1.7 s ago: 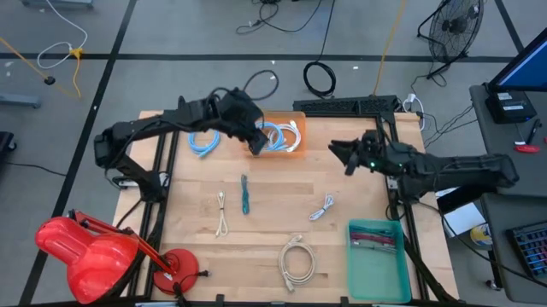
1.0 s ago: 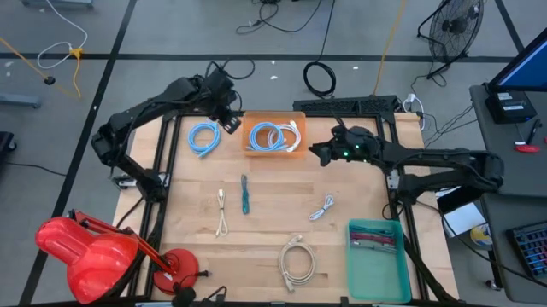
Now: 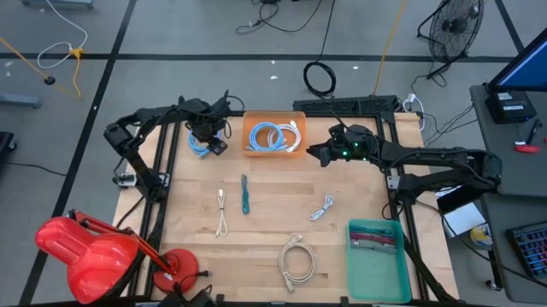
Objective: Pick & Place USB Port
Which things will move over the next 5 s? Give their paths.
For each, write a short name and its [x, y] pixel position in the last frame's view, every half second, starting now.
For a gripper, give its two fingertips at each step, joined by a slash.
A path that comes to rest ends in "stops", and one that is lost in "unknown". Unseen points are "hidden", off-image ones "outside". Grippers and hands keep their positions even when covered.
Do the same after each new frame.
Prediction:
light blue coiled cable: [203, 139] [206, 133] [208, 127] [210, 120] [250, 104] [275, 109] [285, 115] [289, 117] [297, 117] [293, 125] [287, 126]
robot's left gripper: [204, 143]/[211, 150] [212, 144]/[219, 150] [213, 145]/[214, 145] [221, 124]/[222, 125] [258, 110]/[259, 111] [271, 127]/[272, 128] [286, 127]/[287, 128] [295, 128]/[295, 129] [302, 128]/[302, 129] [294, 137]/[294, 138] [289, 138]/[289, 138]
robot's right gripper: [306, 149]/[309, 147] [306, 149]/[309, 147] [306, 148]/[309, 146] [305, 147]/[308, 145] [305, 147]/[308, 145] [304, 139]/[306, 139] stops

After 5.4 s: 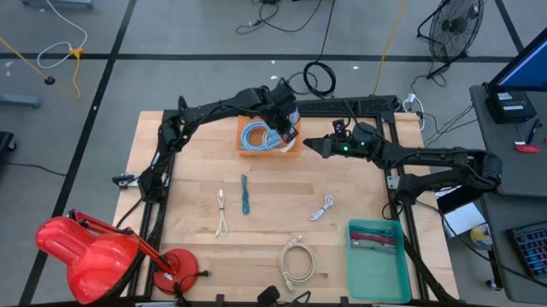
robot's left gripper: [288, 129]/[289, 130] [292, 130]/[292, 130] [291, 130]/[292, 130] [295, 143]/[295, 143] [296, 137]/[296, 137] [296, 139]/[296, 139] [296, 139]/[300, 139] [293, 130]/[296, 130] [260, 130]/[260, 130] [266, 138]/[266, 138] [273, 142]/[273, 142]

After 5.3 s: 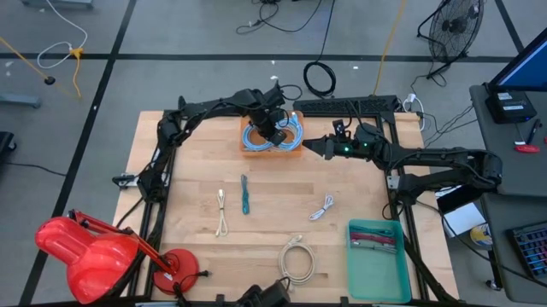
robot's left gripper: [276, 142]/[276, 142] [274, 147]/[274, 147] [270, 142]/[270, 142] [272, 127]/[272, 127] [276, 125]/[276, 125] [272, 128]/[272, 128] [274, 132]/[274, 132] [277, 134]/[277, 134] stops

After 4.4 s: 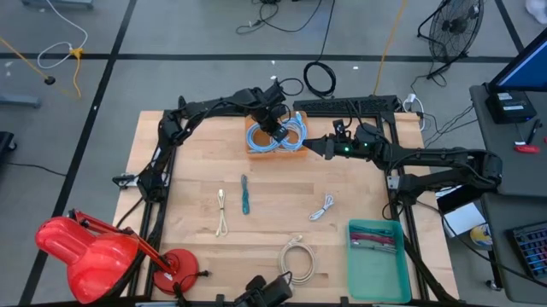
robot's left gripper: [278, 135]/[278, 135] [280, 135]/[280, 135] [280, 134]/[280, 134] [281, 129]/[281, 129] [279, 124]/[279, 124] [269, 138]/[269, 138] [273, 168]/[273, 168] [269, 186]/[269, 187] [263, 192]/[263, 192] [258, 195]/[259, 195] [219, 199]/[222, 200]
robot's right gripper: [302, 142]/[303, 141] [302, 142]/[303, 141] [302, 142]/[303, 141] [302, 142]/[303, 141] [302, 141]/[303, 141] [304, 162]/[303, 161] [323, 197]/[323, 197] [338, 214]/[338, 214] [329, 223]/[327, 216] [326, 216]/[323, 203] [322, 214]/[320, 203]

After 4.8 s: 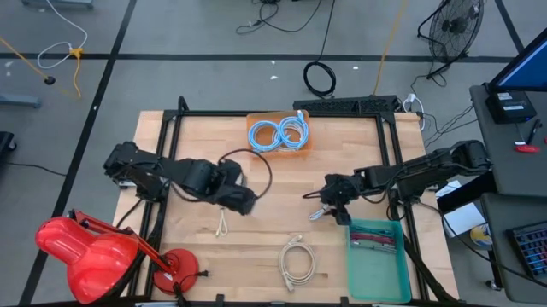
teal bundled USB cable: [245, 194] [245, 194] [246, 194] [249, 191] [255, 188] [269, 184] [283, 180] [296, 177] [304, 180] [306, 182] [308, 189]
robot's left gripper: [234, 192]/[235, 192] [235, 204]/[243, 207] [244, 186]/[255, 188] [243, 193]/[252, 195] [260, 181]/[261, 181] [283, 164]/[283, 165] [292, 166]/[292, 166] [303, 171]/[303, 171] [313, 175]/[313, 176] [313, 179]/[314, 180] [303, 172]/[304, 175]
robot's right gripper: [323, 214]/[321, 203] [321, 214]/[320, 203] [320, 215]/[319, 205] [314, 209]/[313, 200] [308, 204]/[307, 197] [306, 181]/[303, 178] [306, 181]/[302, 177] [306, 181]/[302, 177] [306, 185]/[302, 181] [305, 185]/[305, 185] [307, 194]/[307, 194]

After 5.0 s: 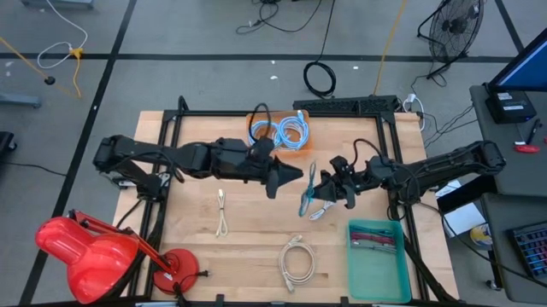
teal bundled USB cable: [308, 189] [354, 218] [381, 235] hidden hidden hidden hidden hidden hidden [373, 252] [373, 252]
robot's left gripper: [303, 172]/[304, 175] [285, 175]/[286, 178] [280, 176]/[282, 179] [279, 176]/[281, 179] [279, 179]/[281, 182] [279, 181]/[281, 184] [279, 180]/[281, 183] [279, 180]/[281, 182] [272, 186]/[274, 189] [219, 211]/[223, 212] [211, 222]/[223, 224]
robot's right gripper: [307, 194]/[307, 194] [351, 236]/[350, 236] [383, 246]/[383, 246] [379, 259]/[379, 259] [383, 256]/[383, 256] [383, 254]/[383, 254] [382, 255]/[381, 251] [382, 266]/[382, 262] [370, 251]/[370, 251] [338, 216]/[338, 215] [310, 211]/[311, 207]

